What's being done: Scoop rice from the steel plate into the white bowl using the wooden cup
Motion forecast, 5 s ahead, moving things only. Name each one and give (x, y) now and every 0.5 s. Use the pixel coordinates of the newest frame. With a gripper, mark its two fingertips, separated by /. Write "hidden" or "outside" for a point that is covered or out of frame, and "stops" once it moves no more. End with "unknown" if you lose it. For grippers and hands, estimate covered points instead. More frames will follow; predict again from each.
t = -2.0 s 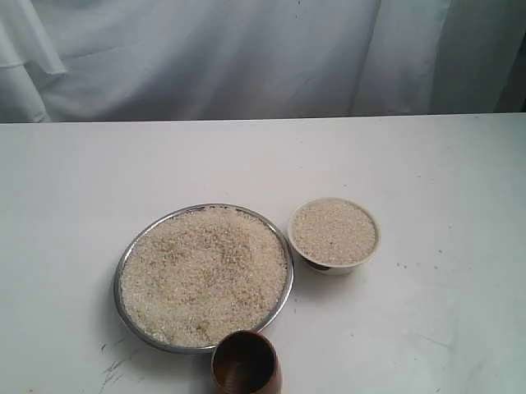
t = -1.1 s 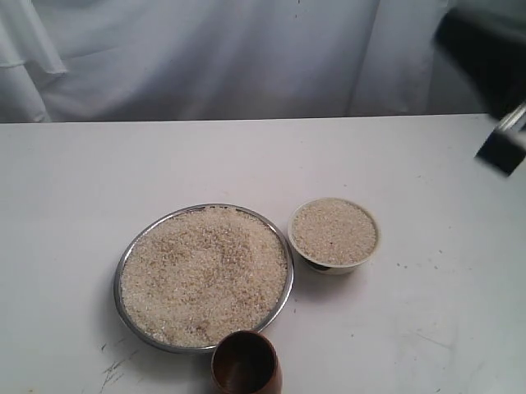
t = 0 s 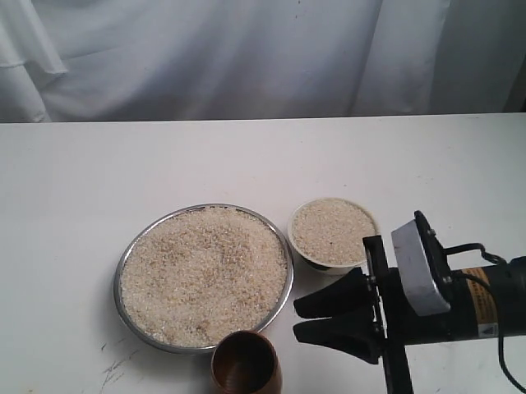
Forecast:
robot's right gripper: (296, 333)/(297, 308) (294, 375)/(297, 282) outside/(292, 305) outside/(277, 316) outside/(254, 327) outside/(250, 330) outside/(247, 338) outside/(247, 338) (245, 386)/(252, 324) outside/(237, 339) outside/(246, 329)

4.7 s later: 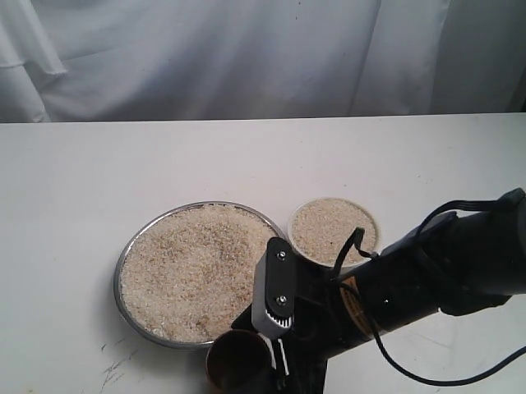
brown wooden cup: (242, 368) (244, 364) (246, 360) (248, 355) (235, 318) (222, 282) (212, 252) stops
robot's right gripper: outside/(241, 332) outside/(247, 325) (243, 392)/(249, 321) (239, 385)/(245, 313) (224, 325)/(233, 257) (214, 267)/(225, 216) (198, 265)/(211, 218) (188, 262)/(208, 196) (233, 260)/(251, 198) (233, 274)/(256, 210) (215, 279)/(237, 215)

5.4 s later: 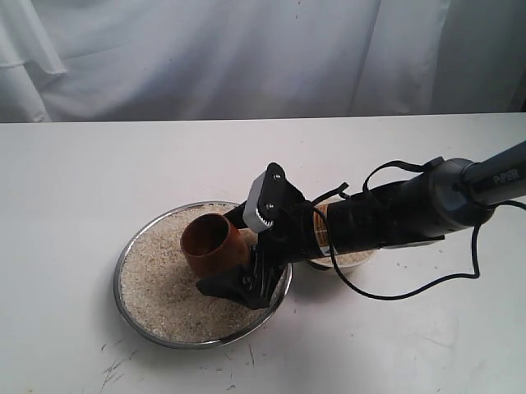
brown wooden cup: (215, 250) (215, 250) (214, 250) (214, 250) (213, 250) (212, 251) (205, 226) (235, 166) (264, 158) (272, 188) (274, 205)
robot's right gripper: (201, 287)/(223, 224) (206, 280)/(226, 229) (206, 278)/(230, 225) (197, 286)/(222, 230) (199, 279)/(221, 232) (193, 281)/(214, 233) (204, 254)/(226, 207) (198, 200)/(222, 151) (288, 150)/(292, 95) (288, 211)/(265, 160) (302, 212)/(266, 168)

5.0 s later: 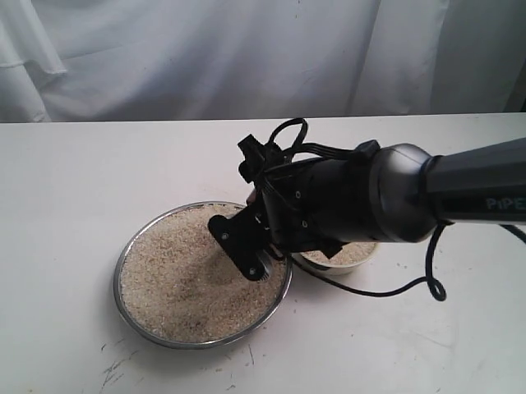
brown wooden cup: (274, 205) (251, 220) (235, 239) (225, 252) (217, 264) (216, 261) (226, 224) (289, 163) (317, 168) (345, 172) (361, 175)
robot's right gripper: (302, 212)/(266, 168) (287, 217)/(246, 180) (277, 236)/(233, 204) (258, 257)/(212, 226) (235, 289)/(194, 251) (223, 288)/(199, 238) (211, 255)/(203, 202) (307, 197)/(298, 139) (353, 191)/(341, 134) (365, 195)/(345, 143) (375, 190)/(346, 141)

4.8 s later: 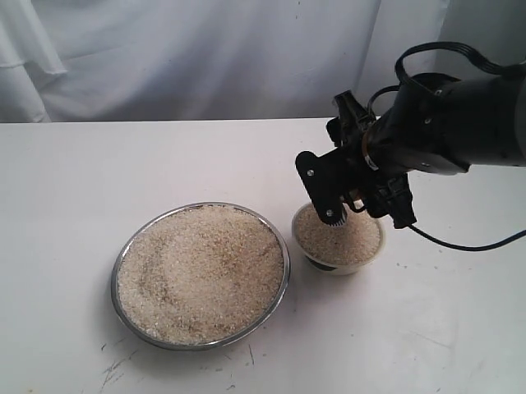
brown wooden cup: (362, 175) (360, 174) (358, 174) (354, 166) (351, 158) (352, 148) (351, 142) (314, 166) (206, 173) (173, 208) (170, 222)
robot's right gripper: (371, 192)/(345, 142) (377, 185)/(343, 139) (382, 191)/(344, 148) (375, 187)/(335, 147) (373, 174)/(329, 139) (374, 161)/(326, 130) (370, 152)/(319, 126) (333, 182)/(294, 142) (210, 197)/(176, 152) (189, 224)/(141, 201) (187, 234)/(141, 209)

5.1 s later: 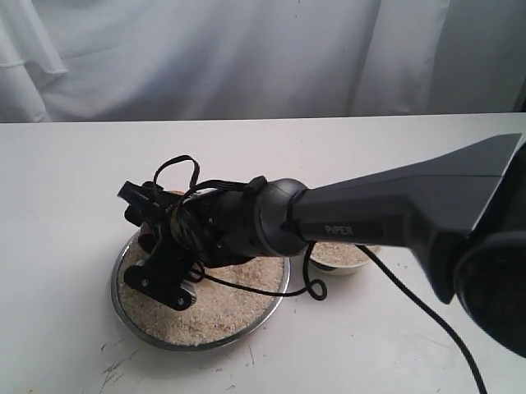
brown wooden cup: (170, 223) (188, 246) (202, 243) (226, 203) (289, 172) (340, 168) (350, 160) (348, 147) (346, 139) (344, 135) (347, 134)
robot's right gripper: (191, 237)/(144, 211) (211, 271)/(168, 238) (213, 276)/(184, 229) (223, 226)/(198, 173) (298, 190)/(273, 135) (357, 190)/(327, 140) (368, 179)/(332, 135) (367, 161)/(326, 123) (368, 151)/(323, 116) (366, 150)/(320, 117) (369, 146)/(321, 116)

